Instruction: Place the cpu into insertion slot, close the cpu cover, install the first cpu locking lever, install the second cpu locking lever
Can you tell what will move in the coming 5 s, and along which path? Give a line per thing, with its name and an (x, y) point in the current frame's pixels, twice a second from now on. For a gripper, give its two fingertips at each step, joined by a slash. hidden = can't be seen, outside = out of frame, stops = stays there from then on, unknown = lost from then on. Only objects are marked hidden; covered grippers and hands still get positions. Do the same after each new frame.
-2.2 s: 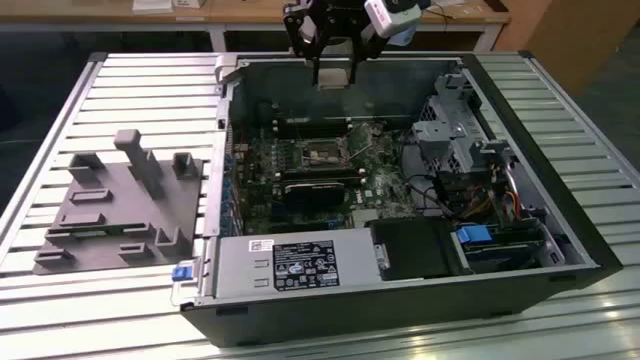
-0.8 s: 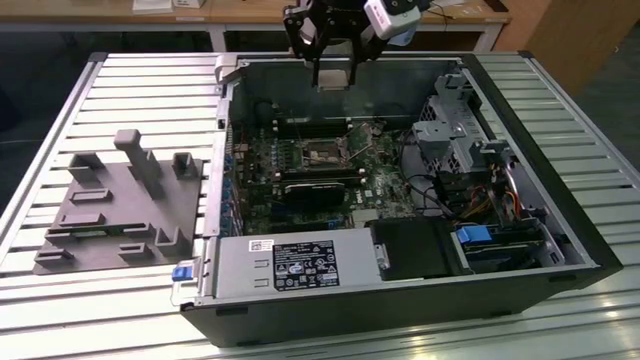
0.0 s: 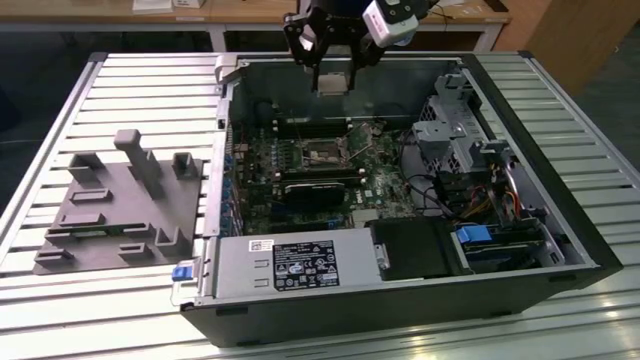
silver square CPU: (332, 85) (332, 89) (332, 93) (332, 96) (332, 100) (332, 103) (331, 106) (331, 109) stops
gripper: (346, 95)/(318, 95) (346, 98)/(318, 98) (346, 101)/(318, 102) (346, 105)/(318, 106) (346, 109)/(318, 109) (346, 112)/(319, 111) (346, 116)/(319, 113) (346, 119)/(320, 114) (347, 121)/(320, 115) stops

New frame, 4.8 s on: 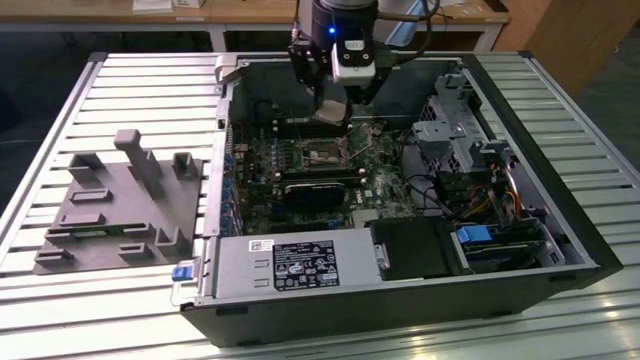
silver square CPU: (331, 113) (331, 114) (331, 116) (331, 117) (331, 118) (331, 120) (331, 122) (331, 124) stops
gripper: (347, 124)/(322, 115) (347, 126)/(323, 116) (347, 127)/(324, 116) (346, 129)/(325, 116) (346, 131)/(326, 117) (345, 133)/(327, 118) (344, 136)/(328, 120) (344, 138)/(330, 122) (343, 141)/(331, 123) stops

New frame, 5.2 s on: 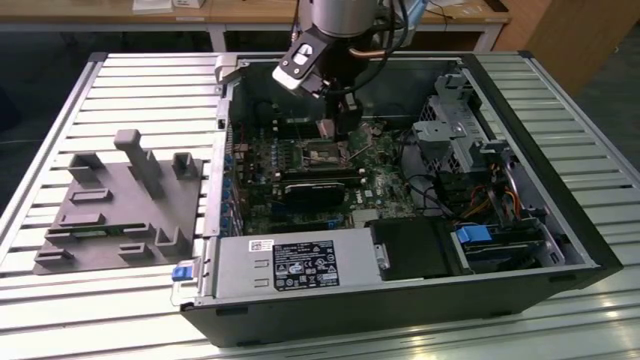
silver square CPU: (331, 128) (329, 129) (328, 130) (330, 131) (331, 131) (331, 132) (331, 134) (331, 136) (331, 138) stops

